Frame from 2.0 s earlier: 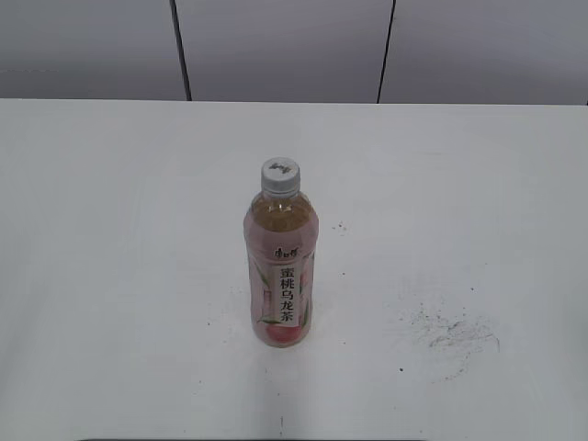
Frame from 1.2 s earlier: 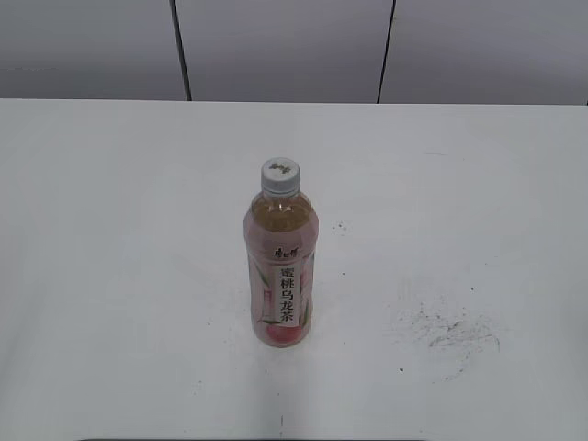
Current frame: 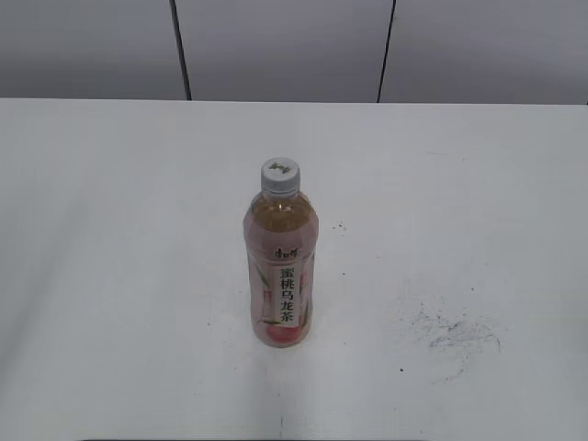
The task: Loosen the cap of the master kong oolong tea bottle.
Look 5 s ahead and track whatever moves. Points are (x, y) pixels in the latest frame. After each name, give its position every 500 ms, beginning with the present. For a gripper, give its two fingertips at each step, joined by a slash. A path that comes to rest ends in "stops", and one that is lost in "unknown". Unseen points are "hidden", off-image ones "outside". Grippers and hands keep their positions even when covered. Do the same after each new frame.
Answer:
robot's left gripper: outside outside (49, 86)/(92, 93) (145, 143)/(176, 161) (198, 203)/(219, 241) (242, 184)/(266, 227) (269, 194)/(292, 233) (307, 204)/(331, 243) (312, 208)/(331, 239) stops

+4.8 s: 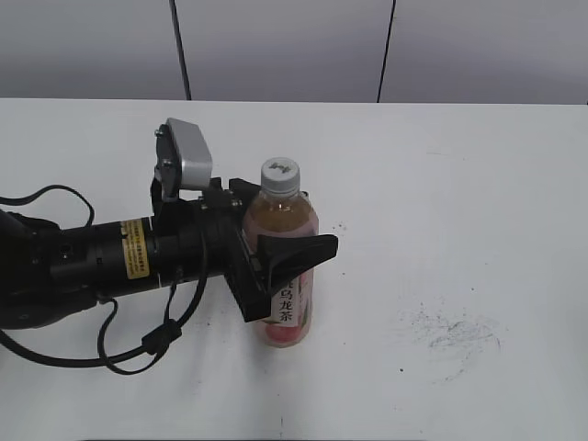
robot's right gripper: outside outside outside (518, 142)/(551, 97) (285, 81)/(331, 57) (253, 137)/(297, 118) (269, 154)/(310, 138) (256, 168)/(298, 154) (262, 187)/(302, 171) (272, 187)/(295, 171) (281, 189)/(284, 164)

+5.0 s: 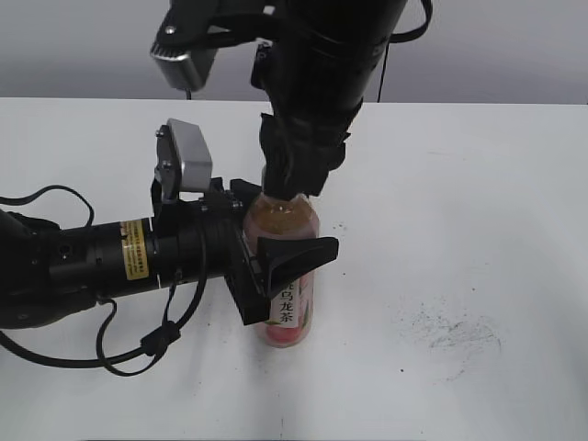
robot's right gripper: (282, 189)/(283, 163) (290, 190)/(266, 167) (286, 199)/(261, 167) (266, 194)/(303, 161) (275, 188)/(294, 169) (293, 192)/(276, 167) (296, 190)/(265, 172) (275, 203)/(294, 157) (280, 190)/(292, 167) (300, 190)/(271, 171) (301, 190)/(268, 173)

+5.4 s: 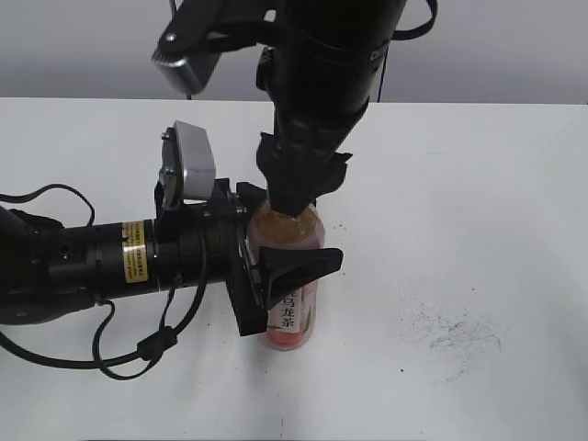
robot's right gripper: (289, 201)/(301, 148) (276, 187)/(302, 168) (290, 194)/(280, 167) (301, 184)/(266, 182) (310, 200)/(296, 138) (260, 198)/(302, 167) (271, 191)/(302, 167) (285, 197)/(308, 176) (304, 199)/(287, 172) (304, 187)/(268, 181) (318, 208)/(279, 153)

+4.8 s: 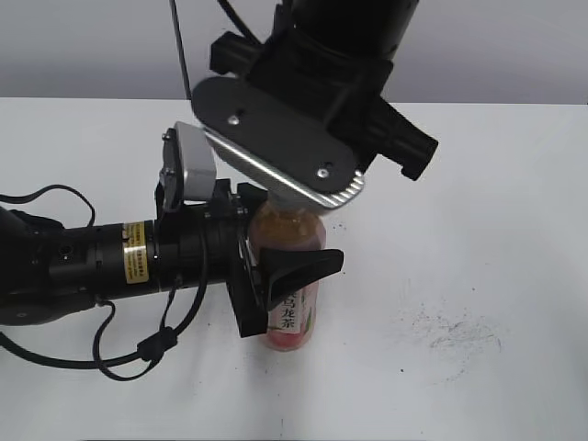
robot's right gripper: (315, 192)/(271, 170) (288, 210)/(307, 155) (269, 200)/(305, 177) (294, 200)/(293, 172) (298, 195)/(263, 186) (300, 215)/(245, 180) (262, 205)/(295, 157) (265, 194)/(309, 168) (277, 204)/(302, 185) (272, 196)/(303, 173) (285, 200)/(287, 172)

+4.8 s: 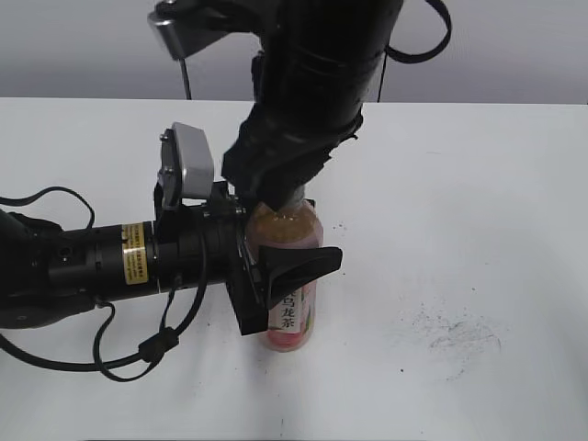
robot's right gripper: (277, 197)/(295, 175) (299, 197)/(272, 176) (298, 188)/(263, 186) (308, 211)/(273, 154) (249, 211)/(297, 173) (260, 194)/(306, 171) (273, 187)/(298, 172) (288, 192)/(284, 164) (286, 184)/(273, 176) (284, 208)/(257, 162) (272, 187)/(311, 146)

